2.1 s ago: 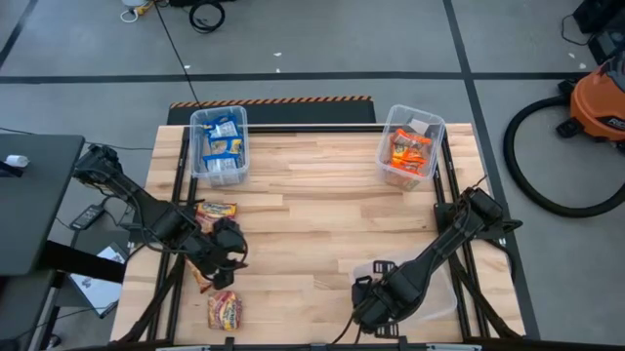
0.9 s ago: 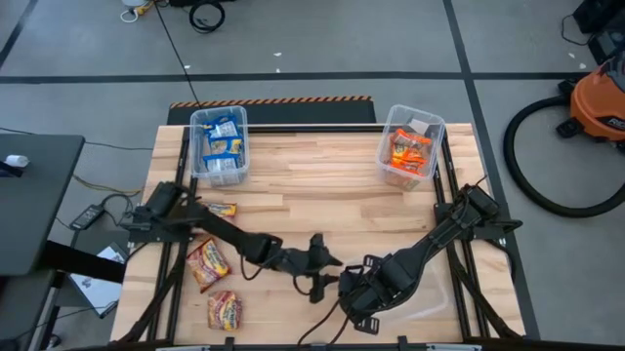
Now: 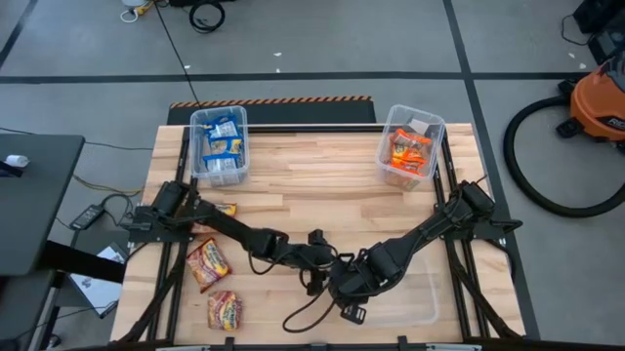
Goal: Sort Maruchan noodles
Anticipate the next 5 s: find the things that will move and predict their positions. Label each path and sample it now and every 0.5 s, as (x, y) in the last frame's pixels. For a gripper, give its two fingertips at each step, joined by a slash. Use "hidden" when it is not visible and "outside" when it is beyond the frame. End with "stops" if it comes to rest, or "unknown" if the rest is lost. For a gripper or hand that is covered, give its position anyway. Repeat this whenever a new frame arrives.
robot's right gripper: (353, 295)/(354, 294) (369, 294)/(371, 285) (404, 299)/(406, 288) (395, 296)/(403, 289) (364, 301)/(373, 297) (376, 297)/(384, 291) (372, 298)/(383, 296) (372, 301)/(380, 290) (375, 292)/(383, 284) (375, 285)/(378, 283) (376, 288)/(376, 288)

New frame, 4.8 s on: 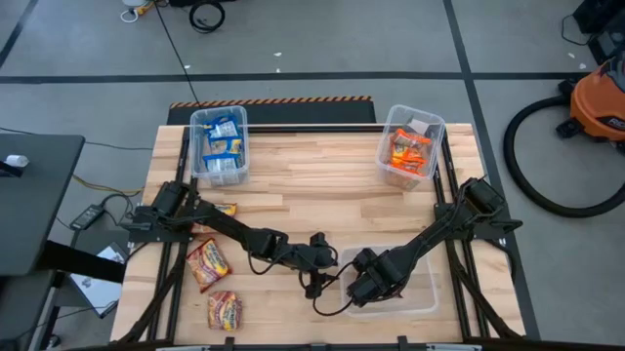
red Maruchan noodle packet: hidden (367, 279) (363, 278) (359, 277) stops
robot's right gripper: (376, 284)/(377, 284) (378, 287)/(378, 287) (376, 275)/(376, 275) (358, 280)/(358, 280) (351, 277)/(351, 277) (351, 277)/(353, 275) (352, 285)/(356, 279) (353, 285)/(358, 273) (355, 290)/(359, 276) (354, 283)/(358, 268) (365, 285)/(367, 270)

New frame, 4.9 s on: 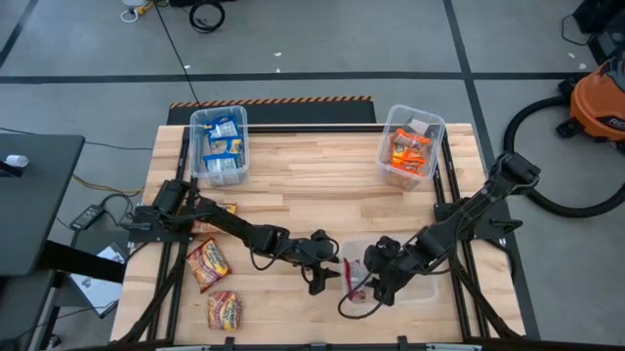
robot's left gripper: (342, 262)/(342, 275) (343, 260)/(343, 272) (343, 260)/(343, 272) (342, 263)/(343, 275) (344, 262)/(344, 274) (345, 260)/(345, 272) (342, 261)/(342, 273) (336, 266)/(335, 278) (282, 282)/(281, 295) (224, 324)/(221, 339) (227, 333)/(219, 345)
robot's right gripper: (365, 284)/(367, 268) (366, 276)/(372, 264) (370, 270)/(373, 269) (364, 269)/(364, 269) (369, 274)/(369, 273) (357, 275)/(357, 275) (360, 274)/(360, 274) (367, 276)/(367, 276) (365, 262)/(365, 262) (363, 251)/(366, 248) (359, 252)/(367, 243)

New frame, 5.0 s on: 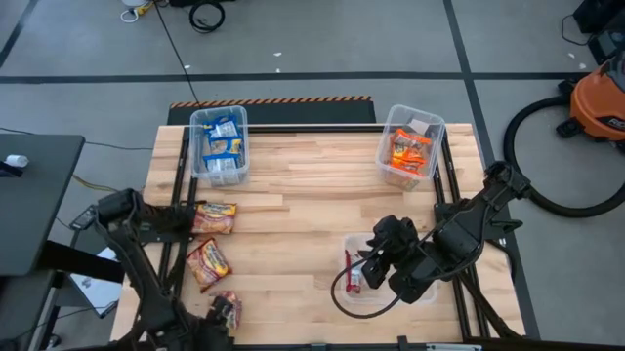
pink and yellow Maruchan noodle packet: (225, 310) hidden hidden hidden hidden (213, 301) (212, 301) (212, 301) (209, 301) stops
robot's left gripper: (227, 333)/(219, 345) (242, 322)/(231, 335) (244, 316)/(232, 329) (237, 313)/(231, 320) (237, 306)/(227, 318) (242, 306)/(231, 315) (242, 306)/(232, 313) (233, 310)/(226, 316) (232, 304)/(225, 308) (228, 304)/(226, 306) (231, 295)/(224, 301)
robot's right gripper: (359, 252)/(367, 243) (357, 255)/(368, 245) (353, 263)/(363, 251) (352, 264)/(362, 252) (352, 264)/(362, 252) (348, 269)/(357, 257) (344, 270)/(353, 259) stops

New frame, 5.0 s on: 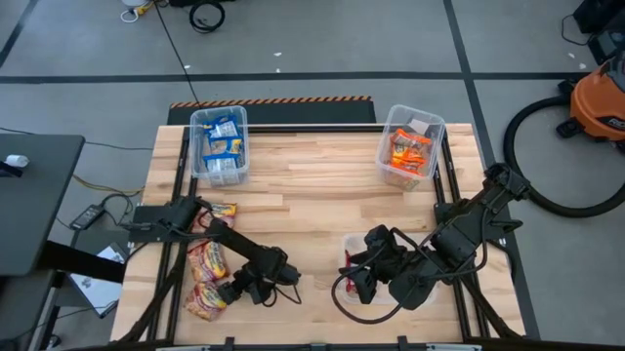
pink and yellow Maruchan noodle packet: (206, 301) (202, 301) (198, 302) (201, 304) (231, 285) (282, 240) (305, 207) (305, 197) (305, 195) (307, 193) (331, 216)
robot's left gripper: (231, 295)/(224, 301) (221, 291)/(213, 297) (211, 295)/(207, 298) (211, 296)/(211, 296) (229, 292)/(229, 292) (283, 236)/(283, 236) (299, 202)/(299, 202) (298, 193)/(298, 193) (299, 192)/(299, 192) (301, 191)/(301, 192) (294, 187)/(294, 193)
robot's right gripper: (340, 271)/(348, 260) (338, 272)/(346, 261) (336, 269)/(344, 259) (336, 269)/(344, 258) (341, 262)/(349, 249) (316, 239)/(325, 225) (308, 215)/(314, 200) (301, 192)/(305, 180) (300, 200)/(303, 189) (304, 195)/(306, 190) (308, 200)/(308, 197)

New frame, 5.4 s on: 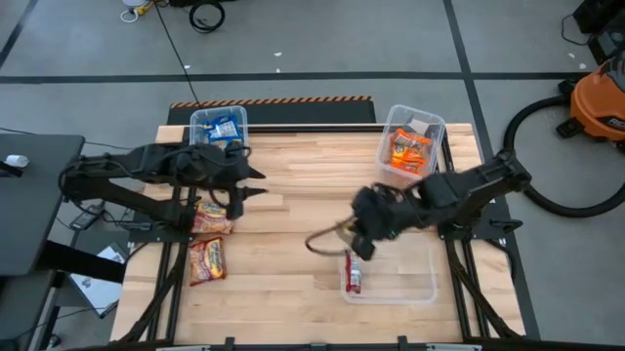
pink and yellow Maruchan noodle packet: (351, 234) (382, 270) (375, 273) (368, 275) (364, 274) (362, 271) stops
robot's left gripper: (267, 177)/(268, 190) (260, 176)/(262, 189) (260, 177)/(262, 189) (261, 177)/(263, 189) (261, 176)/(263, 188) (262, 176)/(264, 187) (263, 177)/(265, 189) (262, 184)/(264, 196) (252, 216)/(251, 228) (210, 268)/(210, 280) (230, 285)/(223, 295)
robot's right gripper: (347, 226)/(348, 224) (379, 257)/(381, 255) (373, 262)/(375, 262) (369, 250)/(371, 249) (368, 249)/(370, 249) (365, 252)/(368, 252) (361, 256)/(367, 255) (363, 254)/(370, 252) (366, 247)/(372, 243) (362, 234)/(368, 229) (361, 233)/(367, 228)

